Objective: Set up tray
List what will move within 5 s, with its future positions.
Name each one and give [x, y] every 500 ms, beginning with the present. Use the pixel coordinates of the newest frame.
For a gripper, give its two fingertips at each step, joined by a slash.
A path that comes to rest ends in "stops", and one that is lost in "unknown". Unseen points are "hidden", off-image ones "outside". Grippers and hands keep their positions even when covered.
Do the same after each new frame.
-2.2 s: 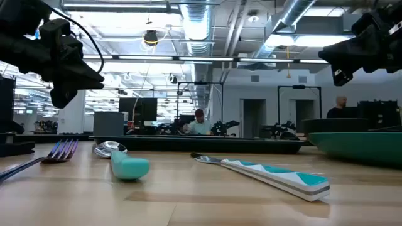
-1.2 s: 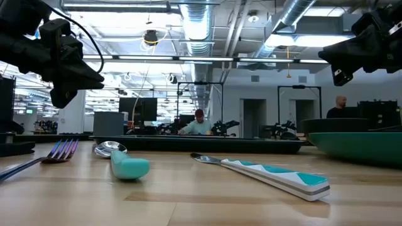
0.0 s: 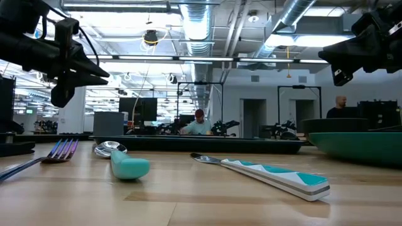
gray mug: [109, 126] [109, 126] [109, 126] [109, 126] [109, 126] [109, 126] [109, 125] [109, 125] [122, 113] [181, 90] [213, 104]
robot's left gripper: [109, 83]/[110, 78] [109, 87]/[110, 83] [103, 72]/[106, 70] [101, 98]/[104, 101] [101, 111]/[103, 115] [113, 108]/[115, 112] [112, 114]/[114, 116] [112, 116]/[112, 116] [123, 99]/[123, 99] [191, 73]/[191, 73] [216, 94]/[216, 94]

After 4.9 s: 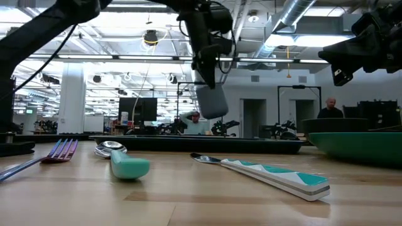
gray mug: [212, 101] [210, 112] [203, 114] [205, 113] [215, 93] [226, 68] [226, 66] [224, 67] [219, 70] [229, 65] [236, 60]
robot's left gripper: [214, 89]/[214, 89] [212, 100]/[212, 100] [205, 101]/[205, 101] [206, 101]/[206, 101] [212, 75]/[212, 75] [223, 47]/[223, 47] [221, 47]/[221, 47] [223, 45]/[223, 45] [216, 51]/[216, 51] [225, 44]/[225, 44] [231, 41]/[231, 41]
robot's right gripper: [324, 51]/[320, 55] [324, 51]/[320, 55] [317, 54]/[314, 57] [311, 53]/[310, 58] [291, 63]/[292, 65] [257, 62]/[261, 65] [242, 66]/[246, 68] stops

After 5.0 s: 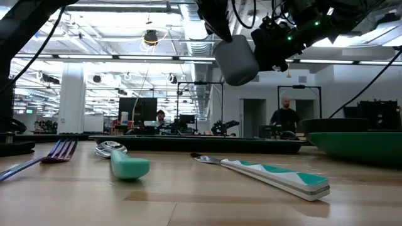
gray mug: [236, 60] [236, 62] [238, 75] [246, 93] [249, 110] [250, 121] [251, 127] stops
robot's left gripper: [231, 41]/[231, 41] [229, 44]/[229, 44] [221, 51]/[221, 51] [199, 61]/[200, 61] [193, 65]/[194, 65] [191, 67]/[191, 67] stops
robot's right gripper: [243, 68]/[246, 70] [244, 69]/[245, 69] [251, 79]/[251, 79] [267, 96]/[267, 97] [271, 107]/[271, 107] [271, 117]/[271, 117] [273, 122]/[274, 122] [272, 122]/[275, 122] [272, 119]/[274, 118] [271, 118]/[277, 118] [271, 118]/[280, 116]

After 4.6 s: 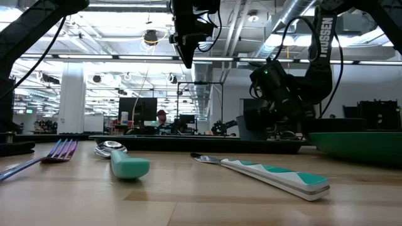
dark bowl: [335, 134] [335, 134] [334, 134] [334, 134] [335, 132] [337, 130] [341, 131] [344, 134] stops
robot's right gripper: [272, 118]/[278, 117] [271, 118]/[280, 116] [265, 115]/[274, 113] [267, 113]/[275, 110] [266, 118]/[274, 115] [264, 126]/[272, 125] [260, 125]/[269, 124] [260, 125]/[268, 124] [259, 121]/[268, 120] [244, 89]/[252, 93] [242, 30]/[246, 41]

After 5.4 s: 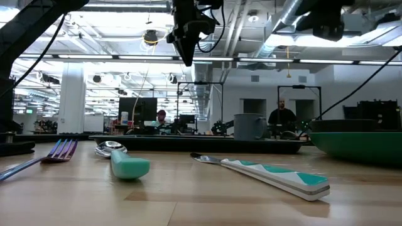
green plate: [383, 149] [383, 149] [383, 149] [383, 149] [384, 146] [385, 142] [377, 111] [341, 85] [281, 79] [246, 92] [240, 108]
robot's left gripper: [189, 66]/[190, 66] [191, 61]/[191, 61] [194, 57]/[195, 57] stops
robot's right gripper: [300, 17]/[300, 29] [380, 47]/[376, 61] outside outside outside outside outside [369, 55]/[369, 55] [316, 53]/[316, 53] [270, 63]/[270, 63] [264, 109]/[264, 109]

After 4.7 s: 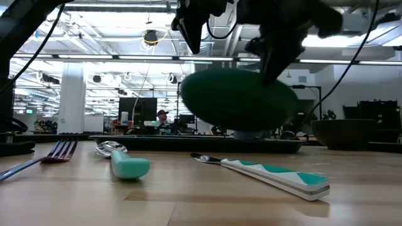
green plate: [239, 100] [240, 114] [241, 129] [241, 132] [241, 135] stops
robot's right gripper: [268, 83]/[268, 83] [258, 115]/[258, 115] [260, 125]/[260, 125] [254, 124]/[253, 124] [285, 90]/[281, 92] [316, 82]/[318, 83] [318, 101]/[322, 101] [317, 118]/[321, 117] [318, 118]/[322, 117] [315, 119]/[319, 118] [318, 125]/[320, 124]

